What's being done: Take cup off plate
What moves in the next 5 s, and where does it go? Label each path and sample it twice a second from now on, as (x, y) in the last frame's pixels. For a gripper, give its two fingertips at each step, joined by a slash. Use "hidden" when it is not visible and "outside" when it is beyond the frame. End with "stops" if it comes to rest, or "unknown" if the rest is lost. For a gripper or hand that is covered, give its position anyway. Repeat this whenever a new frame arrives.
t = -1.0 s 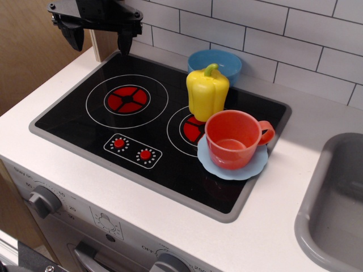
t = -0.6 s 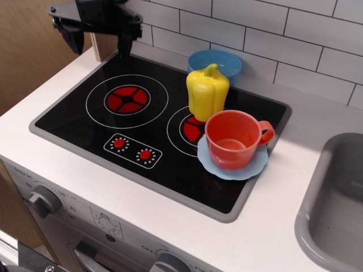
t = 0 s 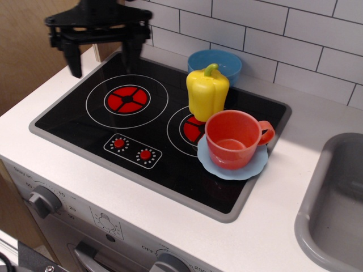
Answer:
red cup: (235, 139) (235, 139) (235, 139) (235, 139) (235, 139) (233, 140) (229, 141) (228, 141) (226, 141) (223, 136) (200, 130)
black gripper: (77, 78)/(130, 72) (140, 98)/(187, 83) (202, 118)/(244, 94) (249, 124)/(267, 95) (276, 142)/(272, 109) (279, 164)/(272, 124) (264, 157)/(259, 121) (268, 157)/(262, 126) (259, 151)/(258, 142) (256, 150)/(256, 141) (237, 148)/(237, 139)

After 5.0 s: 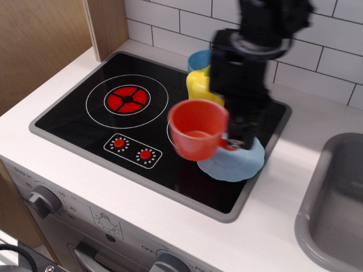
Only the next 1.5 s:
red cup: (200, 130) (153, 118) (132, 102) (126, 101)
black gripper: (237, 148)/(237, 139) (183, 137)/(190, 131) (154, 125)/(164, 119) (145, 126)/(157, 120)

